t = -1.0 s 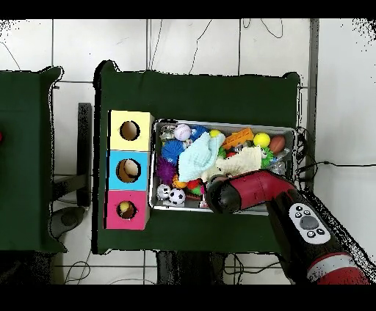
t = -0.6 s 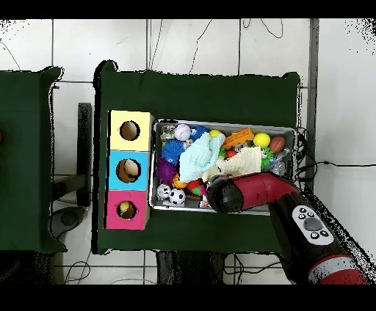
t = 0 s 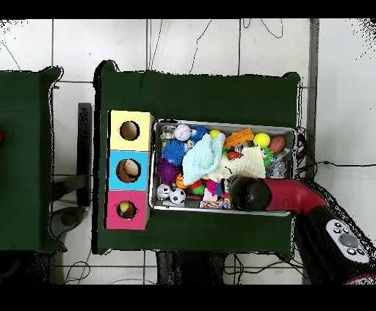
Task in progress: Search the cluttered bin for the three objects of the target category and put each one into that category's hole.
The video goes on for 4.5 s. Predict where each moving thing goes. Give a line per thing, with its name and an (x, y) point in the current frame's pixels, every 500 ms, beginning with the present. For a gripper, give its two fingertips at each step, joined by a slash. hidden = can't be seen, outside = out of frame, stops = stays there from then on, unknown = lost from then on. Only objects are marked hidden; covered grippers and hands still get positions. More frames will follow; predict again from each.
cream cloth: (239, 165) (241, 167) (241, 167) (241, 167) (241, 167) (235, 165) (229, 164) (226, 163) (223, 161) (219, 161)
purple toy brick: hidden (253, 200) (253, 198) (253, 199) (256, 201) hidden hidden (263, 199) (261, 198) (259, 198)
small orange basketball: (183, 181) (183, 181) (183, 181) (183, 181) (183, 181) (182, 181) (176, 182) stops
multicoloured pompom toy: (213, 188) (215, 188) (215, 188) (215, 188) (215, 188) (213, 188) (207, 187) (207, 187) stops
gripper: (226, 182)/(237, 181) (249, 189)/(260, 190) (258, 193)/(269, 194) (256, 196)/(267, 196) (256, 183)/(266, 183) (235, 179)/(245, 177) (224, 175)/(234, 172) (221, 173)/(232, 171) (216, 170)/(227, 168) (205, 166)/(216, 164)

